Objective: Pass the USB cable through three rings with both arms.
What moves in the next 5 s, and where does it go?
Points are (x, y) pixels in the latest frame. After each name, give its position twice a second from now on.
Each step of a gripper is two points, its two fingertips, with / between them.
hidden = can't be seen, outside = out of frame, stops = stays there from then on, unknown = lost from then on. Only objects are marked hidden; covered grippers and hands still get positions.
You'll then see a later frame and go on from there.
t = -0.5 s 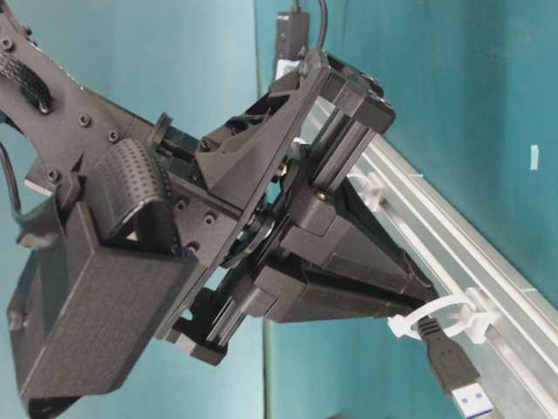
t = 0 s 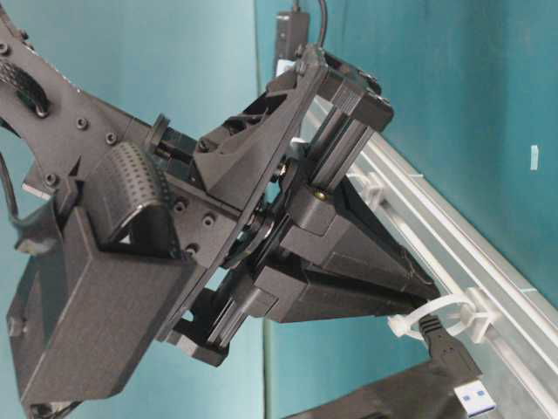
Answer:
black USB cable: (373, 228) (372, 227) (372, 227) (371, 227) (370, 227) (365, 227) (359, 228) (353, 229) (351, 219) stops
left gripper: (439, 294)/(427, 306) (439, 293)/(427, 305) (438, 292)/(426, 304) (437, 292)/(425, 304) (433, 285)/(412, 305) (418, 269)/(366, 317) (386, 258)/(320, 311) (349, 248)/(290, 285) (277, 275)/(228, 293) (233, 286)/(198, 290) (188, 272)/(176, 269)
right gripper: (497, 417)/(443, 363) (490, 397)/(449, 357) (483, 374)/(455, 350) (479, 361)/(459, 347) (479, 360)/(459, 346) (472, 369)/(452, 354) outside outside outside outside outside

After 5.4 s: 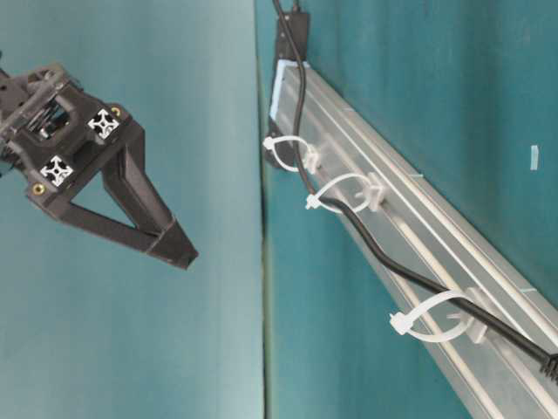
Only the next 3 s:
left gripper: (193, 261)/(182, 259) (140, 227)/(131, 224) (89, 194)/(80, 189) outside outside outside outside

